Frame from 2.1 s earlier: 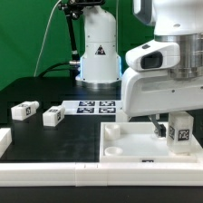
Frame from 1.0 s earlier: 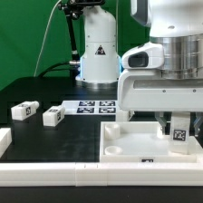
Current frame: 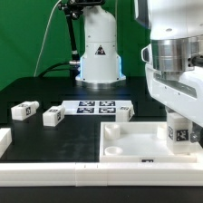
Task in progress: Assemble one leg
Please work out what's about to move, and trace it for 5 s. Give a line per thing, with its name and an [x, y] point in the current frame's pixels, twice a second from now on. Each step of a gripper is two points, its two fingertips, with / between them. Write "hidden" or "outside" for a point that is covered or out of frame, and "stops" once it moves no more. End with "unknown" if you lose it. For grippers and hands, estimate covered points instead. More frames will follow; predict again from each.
gripper: [179, 130]/[190, 138] [170, 128]/[201, 138] [163, 131]/[201, 134] [159, 134]/[196, 132] [170, 133]/[186, 132] [170, 132]/[187, 133] [174, 130]/[187, 135] [180, 129]/[186, 136] [172, 125]/[194, 139] [164, 129]/[201, 136] [162, 132]/[200, 132]

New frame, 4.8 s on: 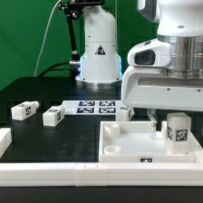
white table leg with markers: [179, 134] [179, 134] [180, 134] [180, 133] [180, 134] [179, 135] [179, 136] [180, 135] [179, 136] [175, 136] [171, 136]
white square tabletop: [147, 143] [147, 143] [147, 143] [147, 142] [148, 142] [148, 143] [148, 145] [148, 145] [147, 145] [145, 144] [141, 143]
gripper: [162, 130]/[201, 133] [164, 133]/[196, 131] [172, 132]/[189, 132] [172, 130]/[189, 133] [174, 129]/[185, 134] [175, 129]/[182, 135] [166, 127]/[189, 138] [163, 128]/[200, 135] [159, 132]/[198, 131] [167, 132]/[184, 132] [165, 131]/[182, 133]

